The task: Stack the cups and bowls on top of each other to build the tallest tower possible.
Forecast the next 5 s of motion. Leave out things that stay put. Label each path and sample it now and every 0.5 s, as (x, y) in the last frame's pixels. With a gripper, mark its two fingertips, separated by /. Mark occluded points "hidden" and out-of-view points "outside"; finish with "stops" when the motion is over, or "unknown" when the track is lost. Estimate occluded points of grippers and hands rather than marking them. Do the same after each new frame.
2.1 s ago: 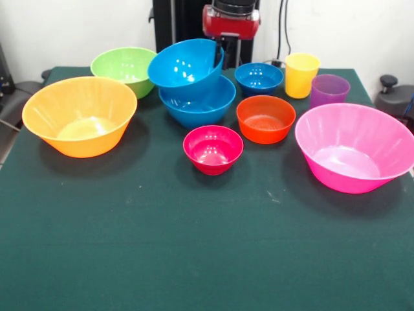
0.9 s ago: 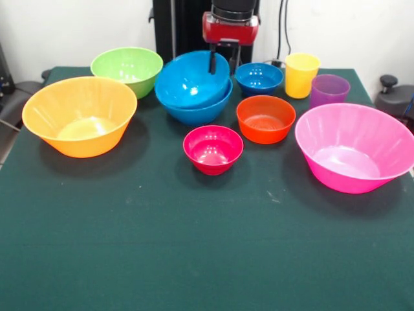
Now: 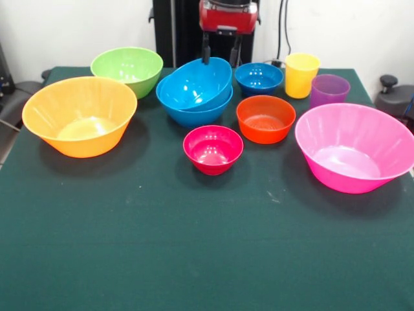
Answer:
gripper: (231, 65)/(211, 64) (221, 42)/(199, 39) (223, 37)/(201, 34) (215, 36)/(215, 36) (216, 40)/(216, 40) (229, 56)/(229, 56) (240, 66)/(240, 66) (239, 67)/(239, 67) (236, 68)/(236, 68) (239, 75)/(239, 75) (239, 75)/(239, 75)

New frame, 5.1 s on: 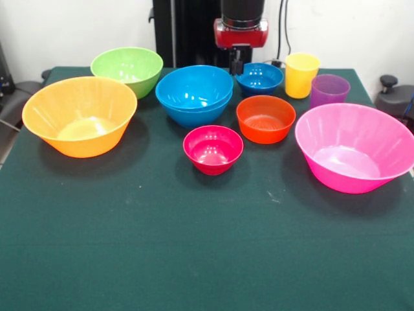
gripper: (238, 74)/(238, 74) (224, 51)/(224, 51) (221, 44)/(221, 44) (223, 46)/(223, 46) (226, 50)/(226, 50) (228, 54)/(228, 54) (229, 58)/(229, 58) (230, 63)/(230, 63) (229, 69)/(229, 69) (226, 74)/(226, 74) (226, 76)/(226, 76)

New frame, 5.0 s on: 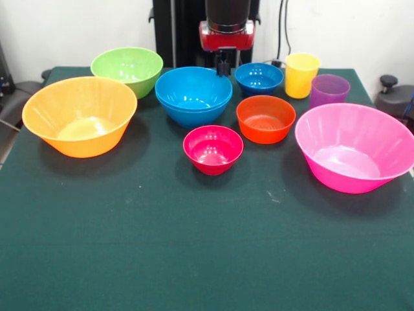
gripper: (226, 76)/(226, 76) (225, 76)/(225, 76) (204, 63)/(204, 63) (171, 25)/(171, 25) (160, 22)/(160, 22) (154, 29)/(154, 29) (146, 37)/(146, 37) (150, 42)/(127, 41) (149, 43)/(126, 43) (154, 48)/(132, 49) (166, 51)/(144, 52)

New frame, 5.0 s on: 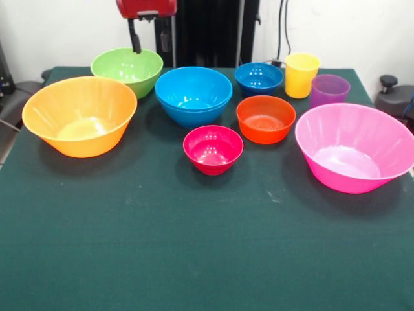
green bowl: (127, 73) (127, 73) (127, 73) (127, 73) (127, 73) (127, 73) (127, 73) (129, 72) (136, 69) (142, 65) (141, 68)
gripper: (166, 51)/(144, 52) (171, 52)/(151, 54) (173, 56)/(154, 59) (170, 59)/(151, 62) (161, 57)/(142, 59) (159, 54)/(140, 56) (169, 51)/(151, 54) (175, 51)/(158, 54) (185, 52)/(169, 56) (187, 55)/(171, 59) (181, 55)/(165, 58)

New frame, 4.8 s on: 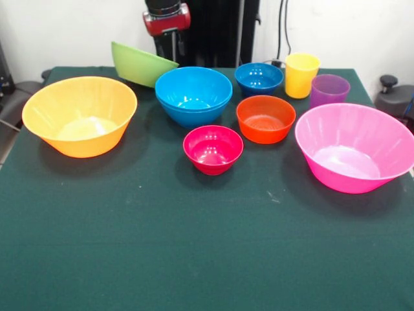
green bowl: (142, 65) (139, 73) (135, 76) (135, 77) (135, 77) (135, 77) (138, 74) (143, 64) (141, 57) (135, 60) (123, 66)
gripper: (184, 55)/(168, 58) (176, 56)/(160, 59) (168, 57)/(151, 59) (169, 58)/(152, 61) (173, 59)/(156, 62) (173, 59)/(155, 62) (177, 62)/(160, 66) (179, 67)/(168, 69) (176, 67)/(170, 68) (173, 64)/(169, 65) (160, 56)/(159, 56)

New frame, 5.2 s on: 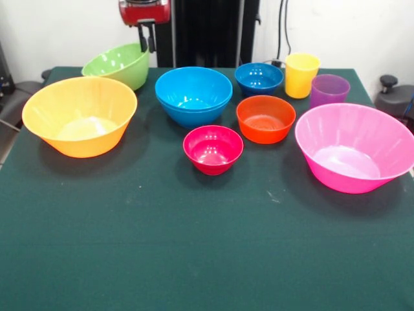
light blue bowl: (193, 93) (193, 93) (193, 93) (193, 93) (193, 93) (193, 93) (193, 93) (193, 93) (193, 93) (191, 91) (187, 87)
green bowl: (117, 68) (118, 66) (117, 63) (115, 57) (116, 53) (122, 52) (132, 50) (148, 49) (169, 50) (179, 52) (179, 54)
gripper: (152, 52)/(152, 52) (150, 50)/(150, 50) (151, 49)/(151, 49) (148, 40)/(148, 40) (149, 37)/(149, 37) (158, 34)/(158, 34) (169, 30)/(169, 30) (186, 28)/(186, 28) (204, 29)/(204, 29) (219, 33)/(219, 33) (212, 40)/(212, 40)

